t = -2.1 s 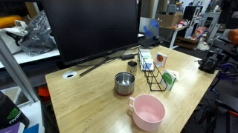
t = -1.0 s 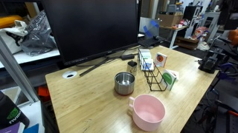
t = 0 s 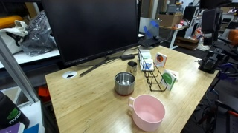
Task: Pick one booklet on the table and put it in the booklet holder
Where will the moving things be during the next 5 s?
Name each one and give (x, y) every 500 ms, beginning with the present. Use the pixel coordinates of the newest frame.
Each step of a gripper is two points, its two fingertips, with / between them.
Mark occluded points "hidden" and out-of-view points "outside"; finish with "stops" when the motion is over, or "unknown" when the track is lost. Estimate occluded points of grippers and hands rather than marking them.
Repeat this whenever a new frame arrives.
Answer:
gripper: (213, 41)/(208, 45) (205, 46)/(197, 48) (192, 58)/(182, 59) (191, 58)/(181, 58) (181, 63)/(170, 65) (179, 69)/(168, 72) (178, 69)/(167, 71) (176, 72)/(165, 75) (176, 75)/(165, 77) (174, 77)/(167, 79) (172, 79)/(170, 80)

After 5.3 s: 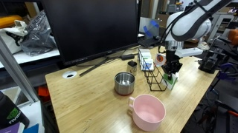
green and white booklet: (169, 80) (172, 71) (174, 63) (174, 52) (172, 45) (170, 44) (166, 47) (161, 54) (160, 55) (158, 57) (154, 60)
gripper: (172, 79)/(170, 80) (175, 74)/(173, 75) (178, 63)/(176, 63) (177, 50)/(175, 51) (175, 44)/(175, 45) (172, 43)/(172, 44) (169, 45)/(169, 46) (163, 53)/(163, 54) (162, 54)/(162, 55) (161, 56)/(161, 57) (155, 58)/(155, 59)

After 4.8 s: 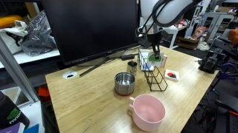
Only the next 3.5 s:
green and white booklet: (155, 59) (153, 62) (152, 64) (151, 67) (150, 69) stops
gripper: (157, 58)/(157, 59) (153, 60)/(154, 61) (153, 62)/(154, 63) (153, 64)/(153, 65) (152, 66)/(153, 67) (152, 68)/(152, 69) (151, 66)/(153, 70) (150, 60)/(153, 66)

